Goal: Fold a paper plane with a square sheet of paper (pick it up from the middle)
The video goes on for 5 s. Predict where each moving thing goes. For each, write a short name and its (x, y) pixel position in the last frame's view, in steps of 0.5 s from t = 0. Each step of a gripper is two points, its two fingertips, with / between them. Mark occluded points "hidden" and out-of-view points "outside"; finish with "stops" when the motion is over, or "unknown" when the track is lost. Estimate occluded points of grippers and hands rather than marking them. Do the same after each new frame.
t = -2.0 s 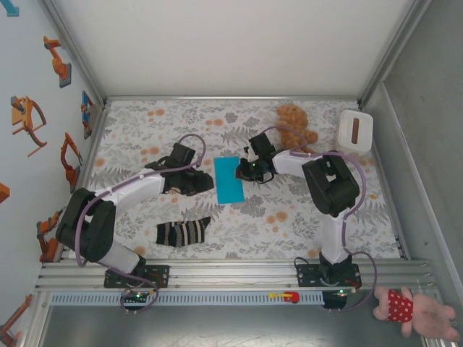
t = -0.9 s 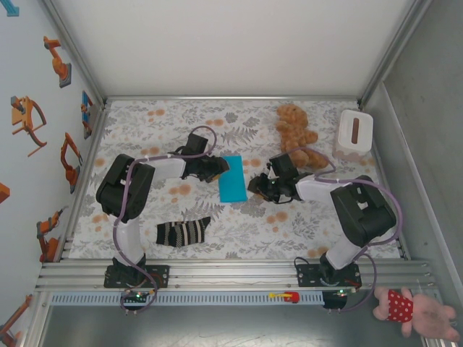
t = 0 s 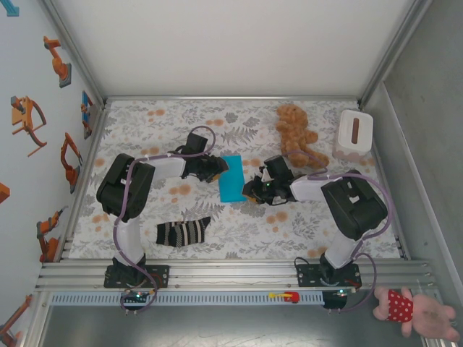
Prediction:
robot's right gripper: (242, 193)/(245, 196) (244, 195)/(244, 195) (247, 197)/(247, 197) (244, 195)/(244, 195) (233, 186)/(233, 186) (229, 185)/(229, 185) stops

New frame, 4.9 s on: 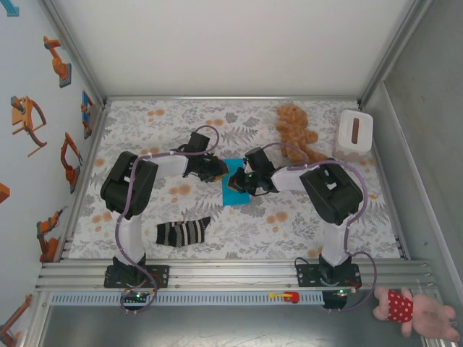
robot's left gripper: (224, 176)/(228, 174) (224, 176)/(228, 174) (215, 171)/(221, 168) (199, 171)/(207, 166) (210, 172)/(215, 169) (224, 179)/(225, 179) (224, 182)/(225, 182) stops

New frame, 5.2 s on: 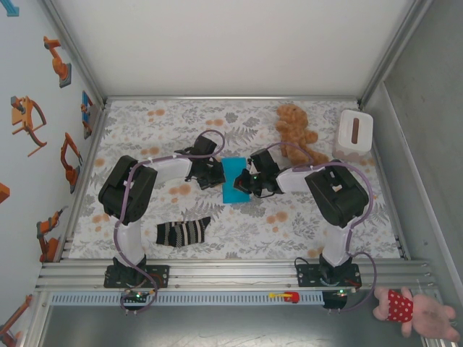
robot's left gripper: (223, 182)/(223, 182) (226, 178)/(228, 178) (232, 196)/(233, 195) (232, 197)/(233, 197) (231, 197)/(232, 197) (230, 197)/(230, 197) (222, 204)/(222, 204) (224, 194)/(225, 194) (227, 195)/(227, 195) (225, 198)/(225, 198) (225, 199)/(225, 199)

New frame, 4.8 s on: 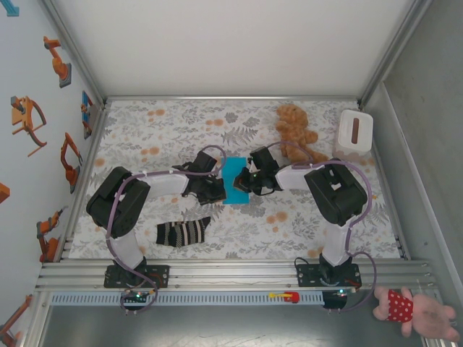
robot's left gripper: (224, 199)/(225, 199) (225, 199)/(225, 199) (225, 199)/(225, 198) (225, 198)/(225, 197) (226, 199)/(226, 199) (225, 199)/(226, 199) (225, 199)/(225, 199) (225, 199)/(225, 199) (225, 190)/(229, 189) (221, 183)/(231, 179) (225, 178)/(235, 173)
robot's right gripper: (234, 185)/(234, 185) (233, 183)/(234, 183) (231, 191)/(231, 191) (231, 191)/(231, 191) (231, 191)/(231, 191) (228, 192)/(228, 192) (237, 185)/(237, 185) (250, 172)/(250, 172) (243, 169)/(243, 169) (244, 181)/(248, 183) (246, 181)/(254, 187)

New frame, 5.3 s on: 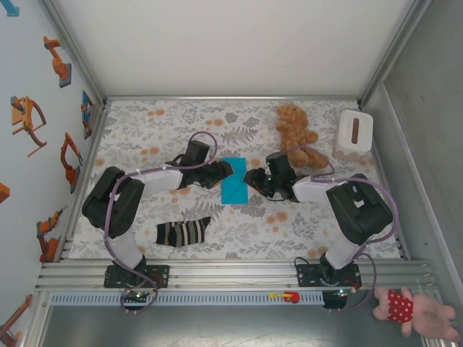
blue folded paper: (234, 181) (234, 181) (234, 181) (234, 181) (233, 180) (233, 180) (232, 180) (227, 160) (221, 147) (210, 146) (198, 149)
robot's left gripper: (223, 180)/(233, 174) (222, 174)/(232, 169) (229, 180)/(238, 175) (225, 184)/(235, 179) (224, 184)/(234, 179) (224, 185)/(234, 179) (222, 185)/(232, 179) (202, 168)/(215, 158) (212, 158)/(218, 149) (217, 151)/(218, 148) (213, 158)/(214, 157)
robot's right gripper: (245, 179)/(251, 185) (243, 180)/(250, 185) (243, 181)/(249, 187) (241, 181)/(246, 186) (239, 184)/(241, 186) (236, 182)/(238, 184) (237, 183)/(237, 183) (232, 156)/(232, 156) (226, 143)/(226, 143) (228, 141)/(228, 141) (241, 143)/(245, 149)

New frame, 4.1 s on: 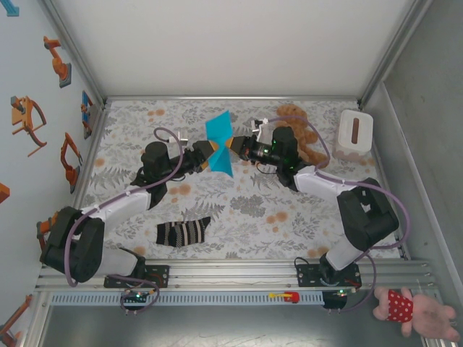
blue folded paper: (220, 144) (208, 147) (196, 150) (184, 153) (205, 167) (207, 171) (207, 171) (208, 171) (229, 179) stops
robot's left gripper: (214, 155)/(218, 148) (217, 151)/(218, 149) (209, 158)/(209, 157) (185, 162)/(186, 162) (206, 171)/(211, 172) (209, 173)/(225, 170) (174, 180)/(193, 169) (178, 182)/(194, 170) (193, 187)/(206, 178) (211, 191)/(219, 186) (217, 196)/(224, 191)
robot's right gripper: (226, 143)/(226, 143) (228, 142)/(228, 142) (245, 144)/(250, 150) (261, 150)/(268, 154) (273, 154)/(280, 158) (262, 169)/(269, 172) (213, 172)/(217, 173) (210, 178)/(213, 179) (233, 185)/(236, 186) (234, 180)/(237, 181) (237, 183)/(239, 184)

